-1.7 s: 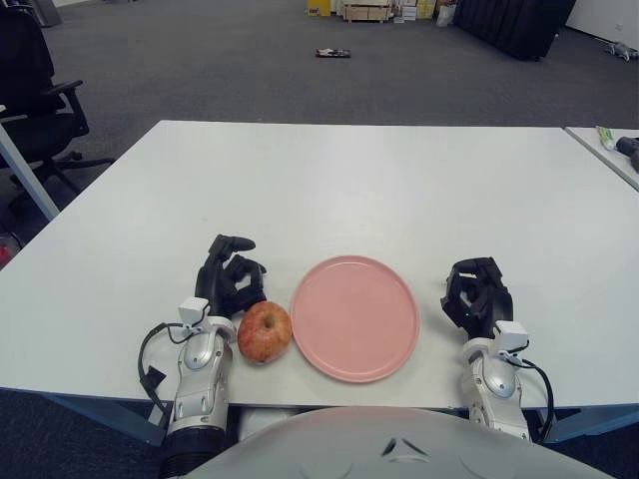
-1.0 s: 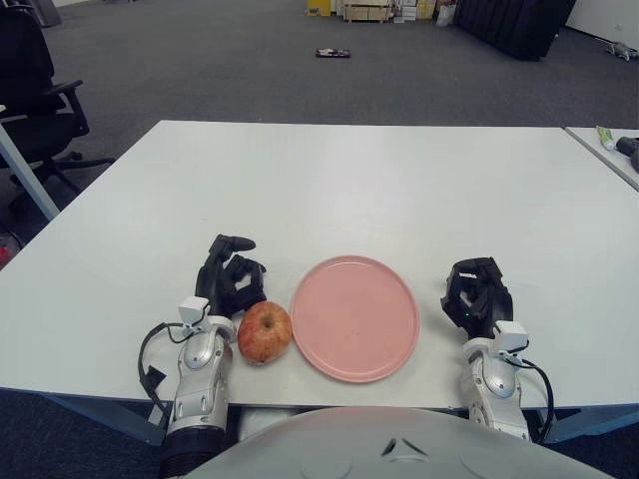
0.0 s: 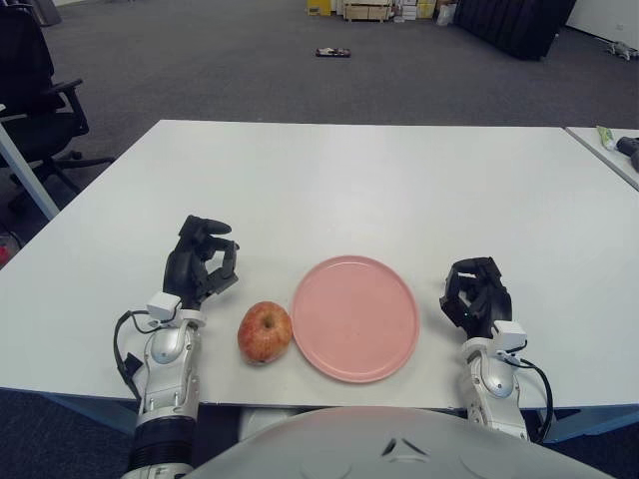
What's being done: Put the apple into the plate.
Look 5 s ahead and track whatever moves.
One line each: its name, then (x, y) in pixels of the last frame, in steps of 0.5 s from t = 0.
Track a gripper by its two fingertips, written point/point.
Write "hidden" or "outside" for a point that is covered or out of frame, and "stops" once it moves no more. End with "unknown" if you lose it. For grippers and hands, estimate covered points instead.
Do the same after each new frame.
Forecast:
left gripper: (232, 244)/(230, 229) (229, 257)/(223, 219) (227, 273)/(216, 211) (228, 293)/(206, 207) (240, 305)/(214, 201) (255, 310)/(237, 193) (252, 299)/(244, 191) (268, 298)/(266, 194) (282, 307)/(277, 205) (286, 314)/(277, 215) (282, 314)/(268, 220)

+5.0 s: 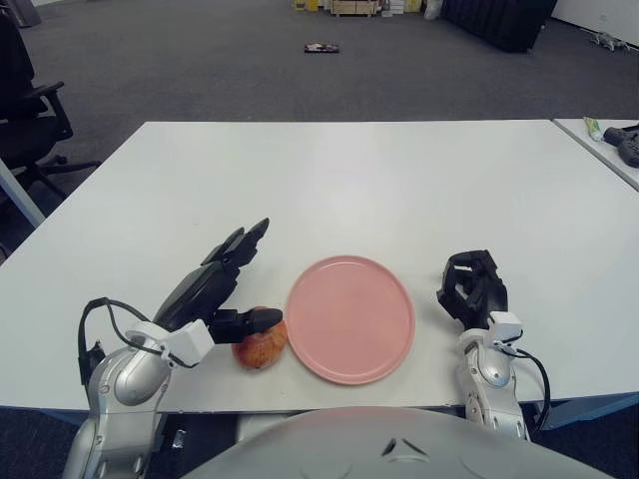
red apple: (264, 333) (264, 333) (264, 333) (264, 333) (264, 333) (266, 332) (268, 340) (270, 351) stops
left gripper: (282, 314)/(268, 220) (278, 317)/(264, 221) (277, 321)/(263, 224) (280, 325)/(267, 229) (269, 353)/(275, 255) (235, 390)/(274, 282) (222, 399)/(280, 291) (216, 401)/(287, 296) (224, 366)/(279, 266) (236, 323)/(267, 229) (233, 321)/(271, 223)
right gripper: (451, 266)/(450, 259) (451, 266)/(450, 259) (452, 266)/(451, 259) (454, 264)/(453, 257) (454, 255)/(454, 248) (450, 248)/(450, 241) stops

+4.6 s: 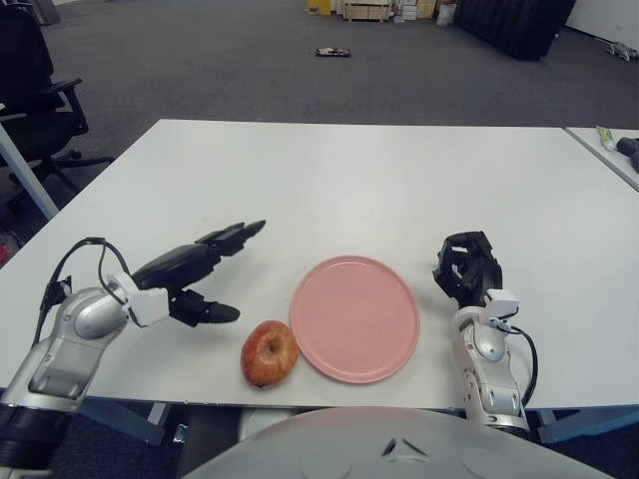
left gripper: (239, 314)/(265, 222) (232, 322)/(272, 223) (226, 330)/(280, 225) (220, 338)/(287, 228) (217, 348)/(293, 237) (227, 360)/(303, 253) (237, 372)/(313, 268) (244, 382)/(322, 280) (249, 391)/(329, 294) (254, 399)/(334, 307) (260, 402)/(335, 314)

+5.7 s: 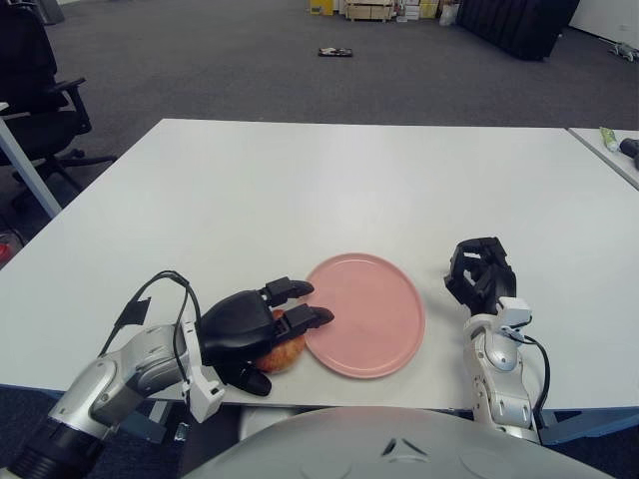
red apple: (277, 340) (276, 335) (275, 330) (274, 324) (271, 320) (250, 314) (248, 289) (264, 264) (290, 267) (316, 289) (342, 311)
left gripper: (269, 390)/(332, 317) (269, 380)/(325, 320) (269, 369)/(317, 322) (269, 359)/(310, 325) (262, 354)/(306, 323) (245, 348)/(285, 315) (247, 322)/(283, 288) (264, 296)/(299, 261) (287, 298)/(325, 269) (307, 317)/(349, 301) (327, 336)/(373, 332)

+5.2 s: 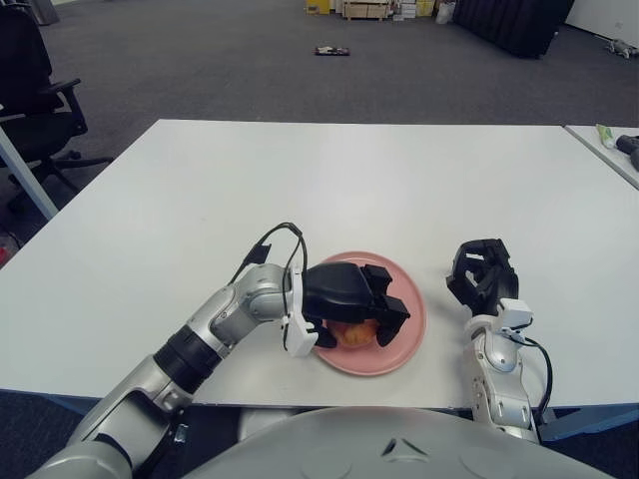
red apple: (352, 320) (353, 316) (359, 312) (361, 310) (357, 310) stops
left gripper: (334, 343)/(382, 344) (336, 339)/(380, 342) (343, 339)/(392, 331) (349, 346)/(410, 313) (347, 347)/(414, 298) (343, 332)/(404, 276) (339, 298)/(385, 231) (329, 262)/(358, 188) (302, 224)/(306, 165) (287, 229)/(293, 198) (279, 232)/(285, 218)

